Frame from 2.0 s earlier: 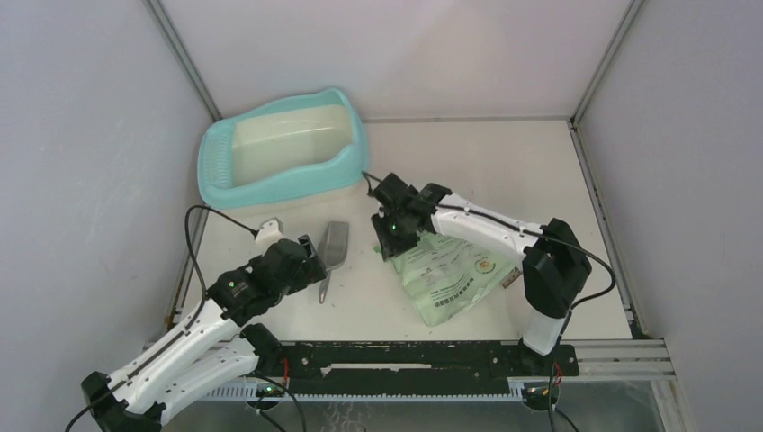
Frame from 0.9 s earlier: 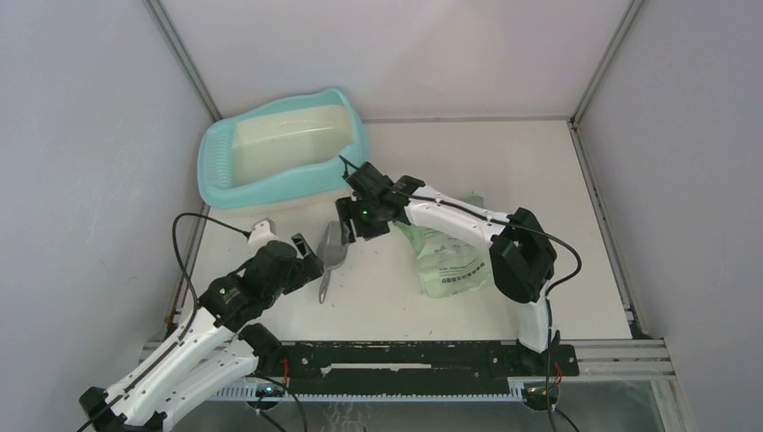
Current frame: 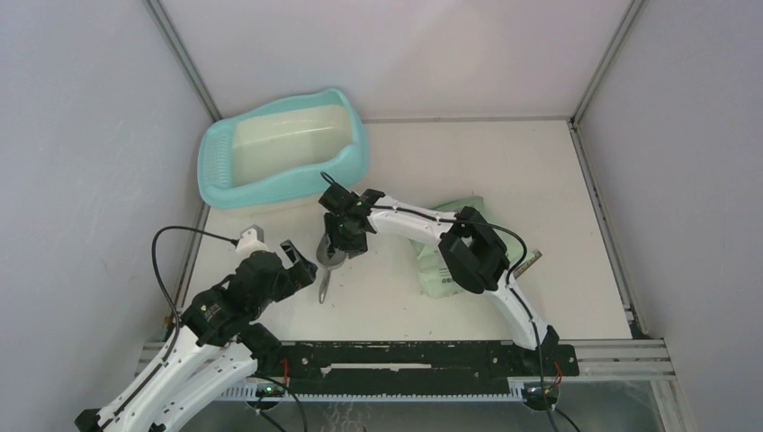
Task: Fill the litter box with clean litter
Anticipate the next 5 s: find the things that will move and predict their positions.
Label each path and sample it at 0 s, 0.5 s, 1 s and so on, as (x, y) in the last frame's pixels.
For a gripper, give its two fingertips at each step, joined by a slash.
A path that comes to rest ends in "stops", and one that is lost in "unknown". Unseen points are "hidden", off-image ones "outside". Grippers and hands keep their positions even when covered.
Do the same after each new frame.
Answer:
metal scoop: (331, 253) (337, 253) (371, 214) (411, 197) (453, 192) (462, 191) (454, 191) (451, 190) (454, 190) (455, 192) (446, 198)
robot's left gripper: (284, 281)/(313, 266) (288, 280)/(317, 265) (309, 256)/(335, 247) (355, 228)/(377, 232) (388, 210)/(403, 216) (410, 227)/(427, 237) (414, 216)/(429, 223) (421, 217)/(427, 220) stops
robot's right gripper: (331, 257)/(349, 256) (353, 264)/(353, 264) (379, 223)/(379, 223) (417, 213)/(417, 213) (461, 214)/(461, 214) (452, 212)/(452, 212) (442, 216)/(442, 216) (440, 213)/(440, 213) (442, 213)/(442, 213) (442, 215)/(442, 215) (434, 222)/(434, 222)

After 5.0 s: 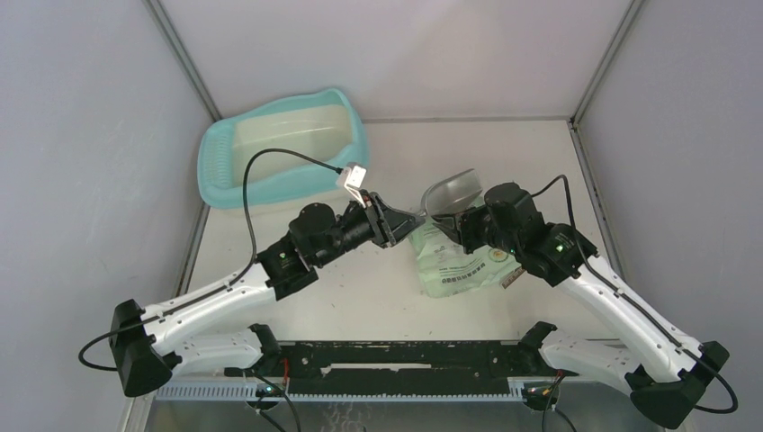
metal scoop: (446, 198) (453, 197) (452, 197) (449, 194) (449, 193) (435, 204) (415, 226) (401, 227) (396, 231) (392, 234) (381, 234)
robot's left gripper: (417, 215)/(422, 217) (409, 209)/(422, 212) (409, 207)/(421, 210) (413, 212)/(420, 214) (415, 214)/(419, 215) (406, 221)/(410, 222) (382, 246)/(384, 245) (368, 248)/(369, 245) (365, 250)/(365, 248) (361, 254)/(361, 251) (349, 255)/(350, 252)
robot's right gripper: (434, 222)/(434, 222) (441, 220)/(441, 220) (440, 218)/(440, 218) (436, 213)/(436, 213) (437, 213)/(437, 213) (439, 198)/(444, 222) (473, 209)/(486, 227) (487, 234)/(508, 250) (480, 265)/(507, 283) (482, 288)/(484, 289) (442, 271)/(442, 271)

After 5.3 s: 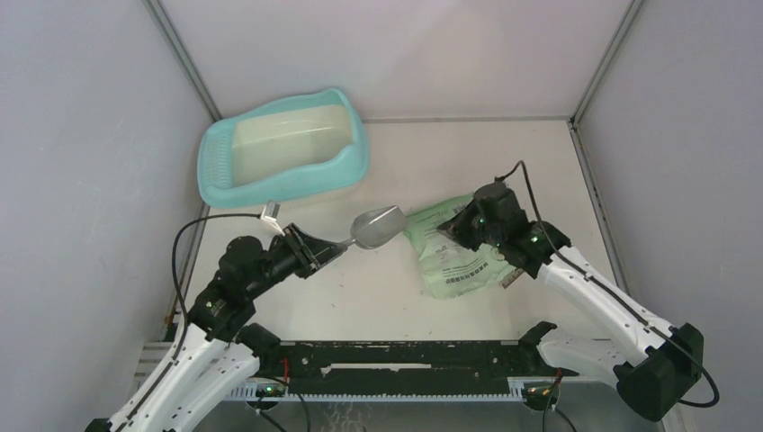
metal scoop: (372, 230) (354, 246) (345, 252) (345, 253) (349, 254) (354, 255) stops
green litter bag: (461, 247) (461, 248) (464, 246) (470, 234) (473, 228) stops
robot's left gripper: (343, 248)/(345, 246) (331, 259)/(334, 257) (321, 267)/(325, 265) (322, 268)/(326, 266) (325, 265)/(329, 263) (330, 266)/(334, 265) stops
robot's right gripper: (439, 229)/(439, 229) (402, 215)/(423, 213) (422, 230)/(436, 224) (444, 196)/(453, 196) (434, 231)/(447, 227) (451, 258)/(462, 251) stops

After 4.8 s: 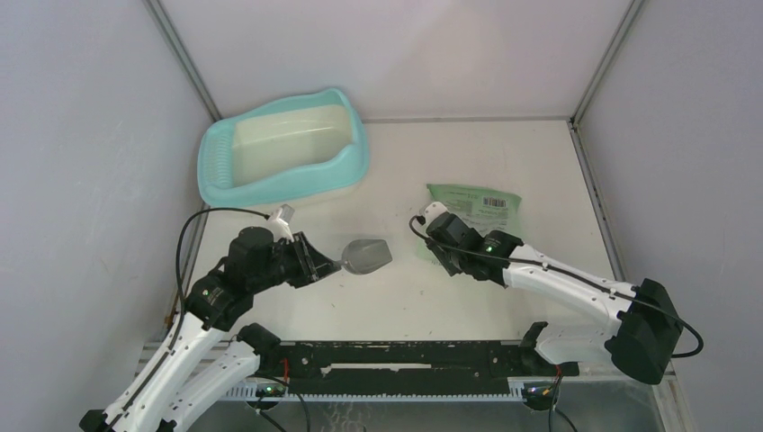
metal scoop: (359, 257) (359, 255) (360, 254) (361, 255) (372, 252) (391, 247) (402, 253) (393, 254) (375, 261) (366, 258) (375, 258)
green litter bag: (473, 228) (473, 228) (473, 228) (473, 227) (472, 227) (470, 227) (467, 229) (462, 234) (451, 242) (435, 244) (432, 246)
robot's left gripper: (335, 267)/(339, 266) (336, 265)/(340, 264) (336, 265)/(340, 263) (336, 265)/(340, 263) (345, 264)/(349, 263) (359, 258)/(363, 258) (371, 264)/(375, 263) (368, 267)/(372, 266) (352, 274)/(356, 273) (337, 270)/(341, 268) (354, 270)/(358, 269)
robot's right gripper: (448, 259)/(457, 252) (451, 261)/(459, 254) (455, 259)/(462, 253) (460, 258)/(461, 258) (468, 225)/(468, 225) (461, 215)/(461, 215) (448, 217)/(448, 217) (433, 239)/(433, 239) (406, 265)/(406, 265) (434, 225)/(434, 225) (472, 229)/(472, 229)

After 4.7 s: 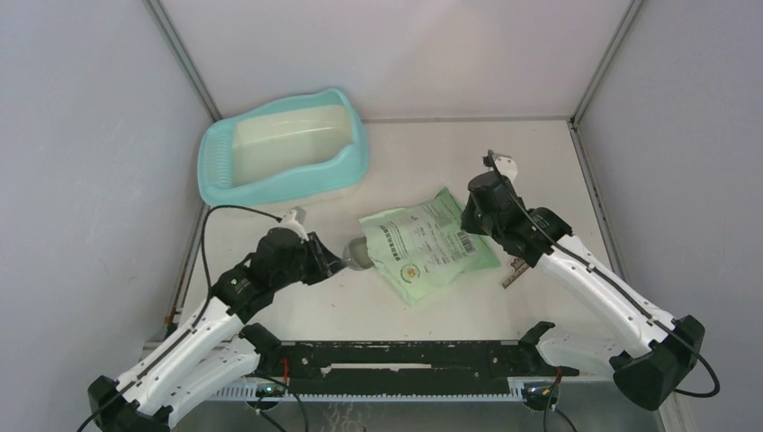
metal scoop: (364, 254) (386, 261) (389, 259) (395, 256) (408, 247) (426, 243) (442, 243) (426, 260) (415, 268) (418, 264) (424, 254)
green litter bag: (427, 245) (437, 248) (438, 249) (433, 250) (431, 249) (440, 243) (459, 245) (458, 250) (458, 252) (461, 251) (470, 248)
robot's left gripper: (340, 266)/(345, 264) (360, 270)/(364, 269) (361, 270)/(364, 269) (368, 267)/(371, 265) (373, 256)/(377, 254) (398, 246)/(400, 245) (416, 247)/(418, 245) (397, 272)/(398, 271) (386, 283)/(387, 282) (385, 279)/(386, 278) (396, 265)/(396, 264)
robot's right gripper: (465, 215)/(465, 215) (474, 228)/(474, 228) (475, 224)/(487, 229) (466, 224)/(478, 228) (461, 225)/(473, 228) (463, 226)/(477, 229) (460, 223)/(473, 226) (455, 245)/(468, 247) (454, 244)/(468, 247) (458, 241)/(471, 244) (469, 235)/(482, 238)

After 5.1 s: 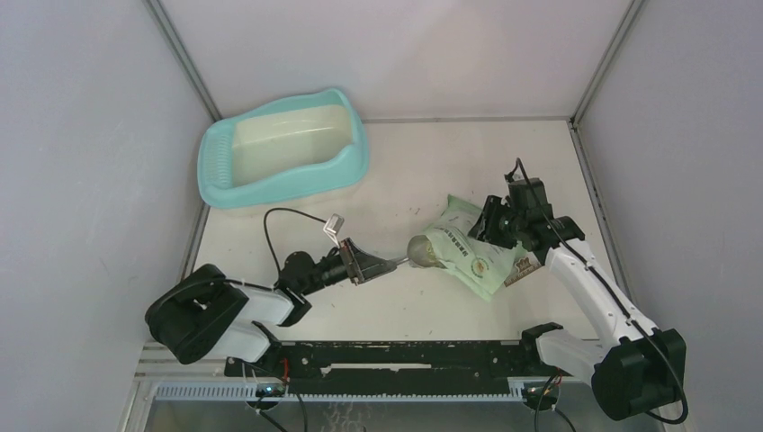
metal scoop: (427, 251) (416, 259) (415, 258) (414, 257) (417, 253) (436, 229) (431, 214) (411, 241) (400, 245) (379, 244) (372, 243)
green litter bag: (473, 247) (473, 248) (474, 248) (475, 247) (478, 246) (489, 238) (482, 232) (464, 236) stops
robot's left gripper: (396, 265)/(396, 264) (386, 275)/(386, 274) (378, 273)/(378, 273) (377, 276)/(378, 276) (383, 271)/(383, 270) (404, 246)/(404, 246) (397, 219)/(397, 218) (382, 251)/(382, 249) (370, 267)/(370, 265) (343, 259)/(344, 258) (341, 263)/(341, 261)
robot's right gripper: (470, 234)/(483, 237) (474, 231)/(487, 235) (473, 232)/(487, 236) (473, 232)/(487, 236) (475, 228)/(488, 231) (483, 221)/(497, 225) (491, 216)/(505, 221) (485, 241)/(499, 247) (483, 236)/(497, 242) stops

